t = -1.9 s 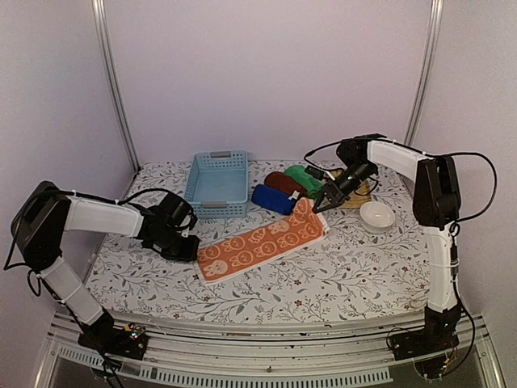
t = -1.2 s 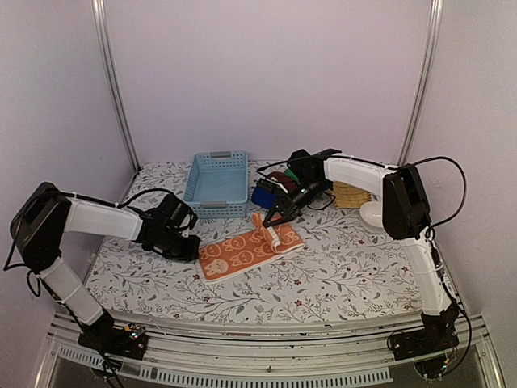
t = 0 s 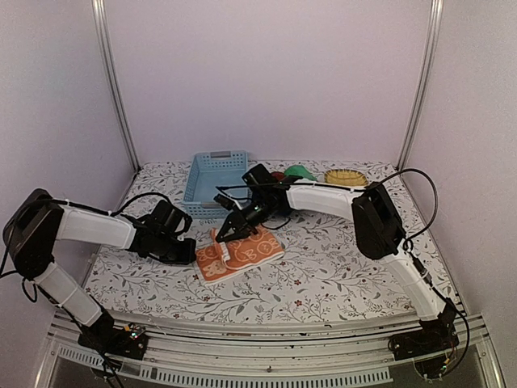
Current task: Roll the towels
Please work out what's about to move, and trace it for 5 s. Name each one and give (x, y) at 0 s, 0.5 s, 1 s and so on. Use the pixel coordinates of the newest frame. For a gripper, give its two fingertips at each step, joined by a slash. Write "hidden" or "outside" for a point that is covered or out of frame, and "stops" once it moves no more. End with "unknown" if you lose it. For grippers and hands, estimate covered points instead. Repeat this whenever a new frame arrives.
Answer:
orange patterned towel: (239, 254) (239, 254) (235, 255) (230, 256) (229, 255) (230, 256) (237, 259) (242, 262) (244, 264) stops
robot's left gripper: (194, 258)/(194, 258) (195, 258)/(195, 258) (194, 259)/(194, 259) (186, 257)/(186, 257) (186, 242)/(186, 242) (200, 261)/(200, 261) (200, 260)/(200, 260) (225, 233)/(225, 233) (238, 275)/(238, 275) (251, 268)/(251, 268) (282, 280)/(282, 280)
robot's right gripper: (217, 242)/(218, 242) (211, 251)/(212, 251) (205, 252)/(205, 253) (207, 251)/(211, 252) (241, 215)/(244, 214) (245, 229)/(249, 227) (258, 236)/(261, 234) (281, 248)/(283, 245) (275, 245)/(277, 244) (277, 263)/(279, 263) (277, 263)/(279, 263)

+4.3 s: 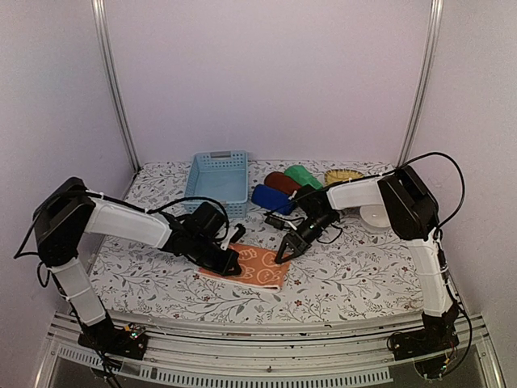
orange patterned towel: (245, 266) (245, 266) (245, 267) (245, 268) (245, 268) (252, 273) (253, 276) (266, 268) stops
robot's left gripper: (240, 272)/(240, 272) (278, 271)/(278, 271) (284, 284)/(284, 284) (281, 291)/(281, 291) (282, 293)/(282, 293) (262, 271)/(262, 271) (237, 258)/(237, 258) (262, 244)/(262, 244) (254, 235)/(257, 237) (264, 283)/(264, 283) (270, 301)/(270, 301)
robot's right gripper: (277, 263)/(279, 263) (277, 264)/(279, 263) (278, 263)/(279, 264) (277, 265)/(279, 265) (277, 265)/(279, 265) (285, 273)/(286, 272) (283, 288)/(285, 287) (285, 290)/(287, 289) (288, 263)/(288, 261) (266, 219)/(266, 219) (269, 235)/(269, 235)

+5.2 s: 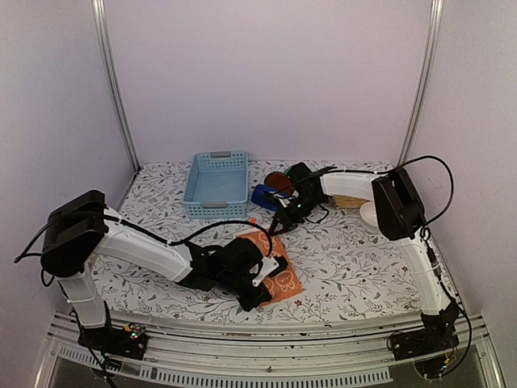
orange patterned towel: (269, 266) (272, 262) (273, 260) (273, 259) (273, 259) (273, 259) (273, 259) (273, 259) (274, 259) (277, 261) (279, 262)
robot's left gripper: (269, 298)/(269, 298) (265, 291)/(265, 291) (255, 260)/(263, 272) (240, 262)/(249, 282) (248, 269)/(254, 285) (233, 273)/(240, 290) (233, 274)/(240, 290) (234, 274)/(241, 290) (238, 280)/(244, 297) (274, 283)/(278, 301) (277, 290)/(279, 304)
robot's right gripper: (273, 236)/(273, 235) (283, 233)/(283, 232) (294, 213)/(298, 210) (316, 226)/(318, 205) (296, 279)/(294, 267) (286, 292)/(285, 280) (285, 296)/(283, 282) (283, 303)/(281, 288) (283, 293)/(282, 290) (290, 295)/(289, 294) (291, 294)/(291, 293)

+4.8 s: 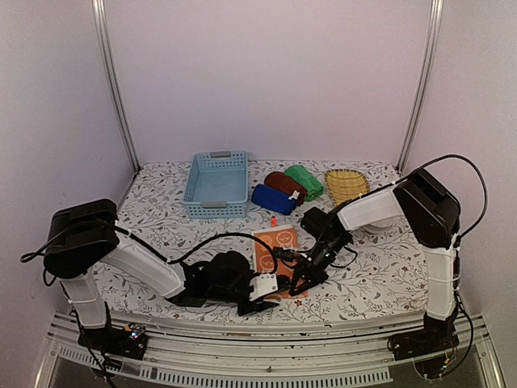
robot's left gripper: (275, 289)/(278, 305) (279, 292)/(281, 304) (283, 292)/(285, 300) (282, 295)/(282, 296) (278, 293)/(278, 293) (278, 291)/(278, 291) (279, 291)/(280, 291) (279, 290)/(279, 290) (240, 282)/(247, 287) (268, 287)/(273, 302) (279, 293)/(280, 299)
robot's right gripper: (291, 294)/(291, 293) (291, 294)/(291, 293) (291, 295)/(291, 294) (292, 295)/(291, 294) (304, 254)/(301, 246) (301, 294)/(298, 284) (289, 296)/(287, 288) (287, 295)/(285, 285) (284, 296)/(283, 293) (287, 296)/(286, 295) (289, 298)/(289, 298)

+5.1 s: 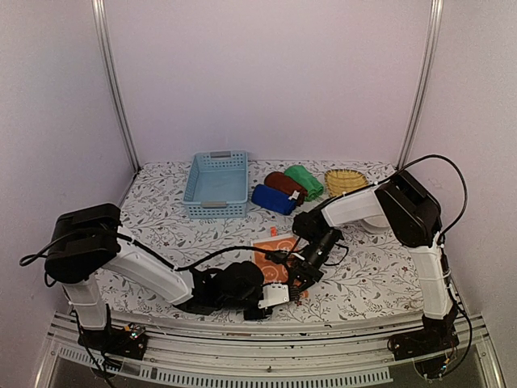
robot's left gripper: (279, 295)/(279, 298) (283, 299)/(284, 301) (280, 294)/(280, 295) (279, 295)/(279, 296) (273, 292)/(276, 295) (249, 292)/(254, 303) (275, 290)/(278, 305) (279, 293)/(280, 296) (274, 299)/(274, 301) (279, 302)/(279, 304) (285, 296)/(285, 297)
robot's right gripper: (289, 298)/(289, 298) (300, 273)/(298, 268) (318, 271)/(317, 262) (295, 298)/(292, 285) (289, 297)/(288, 295) (288, 295)/(287, 294) (289, 296)/(288, 295) (292, 294)/(290, 291) (290, 271)/(291, 269) (286, 263)/(288, 260) (314, 222)/(313, 212)

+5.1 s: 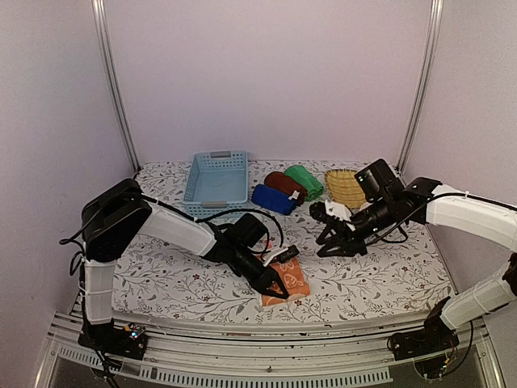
orange patterned towel: (281, 277) (279, 277) (274, 279) (266, 279) (264, 280) (263, 280) (262, 280) (263, 278) (271, 279) (274, 281) (273, 283)
robot's left gripper: (285, 296)/(285, 297) (283, 296)/(283, 296) (280, 294)/(282, 295) (238, 280)/(247, 289) (259, 285)/(264, 300) (270, 292)/(272, 300) (271, 294)/(271, 296) (269, 295)/(270, 297) (276, 296)/(277, 298) stops
robot's right gripper: (318, 255)/(317, 244) (300, 300)/(296, 287) (289, 295)/(288, 291) (282, 297)/(281, 295) (277, 293)/(277, 293) (279, 294)/(278, 294) (276, 273)/(274, 270) (278, 276)/(279, 274) (283, 264)/(284, 261) (308, 250)/(304, 238) (289, 298)/(285, 282)

